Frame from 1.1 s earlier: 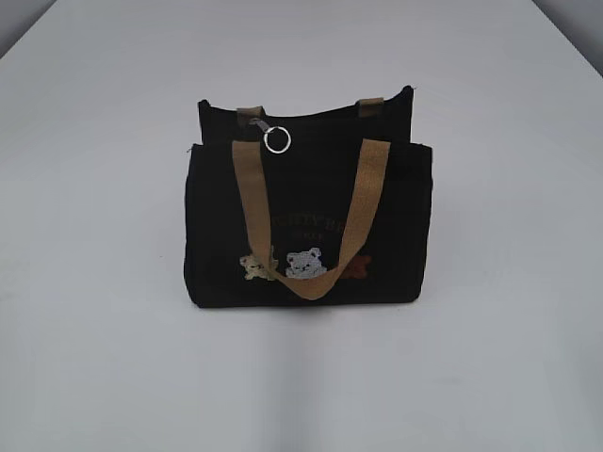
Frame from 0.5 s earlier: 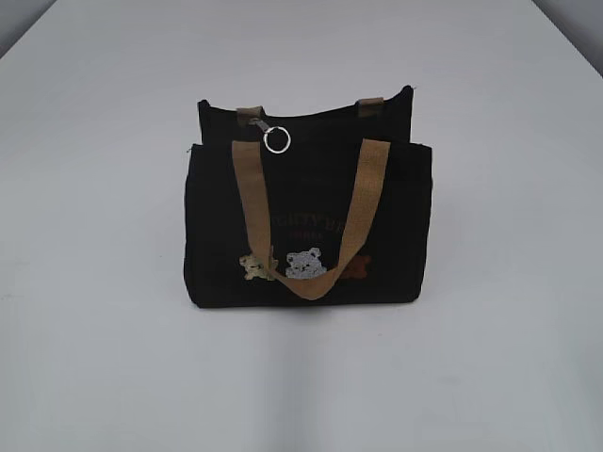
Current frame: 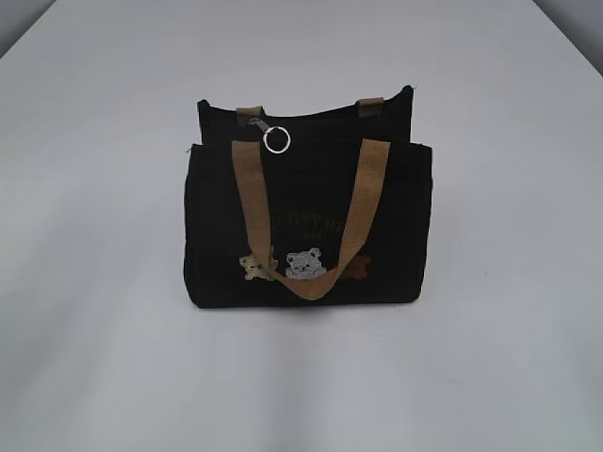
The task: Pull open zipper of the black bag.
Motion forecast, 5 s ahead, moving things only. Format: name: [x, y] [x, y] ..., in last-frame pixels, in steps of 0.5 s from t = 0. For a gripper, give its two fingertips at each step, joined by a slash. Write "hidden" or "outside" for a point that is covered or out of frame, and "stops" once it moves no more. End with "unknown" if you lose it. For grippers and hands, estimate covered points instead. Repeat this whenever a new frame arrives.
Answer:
metal zipper pull with ring: [272, 136] [272, 136] [274, 137] [275, 138] [274, 137] [360, 125] [393, 123] [388, 127] stops
robot's left gripper: outside [152, 164]/[172, 188] [240, 184]/[244, 190] [242, 187]/[245, 191] [242, 187]/[245, 191] [243, 188]/[245, 192] [206, 201]/[230, 214] [15, 203]/[47, 208] outside stops
robot's right gripper: outside outside outside [334, 114]/[351, 86] [263, 153]/[271, 127] [376, 110]/[376, 110] [446, 162]/[480, 153] outside outside stops

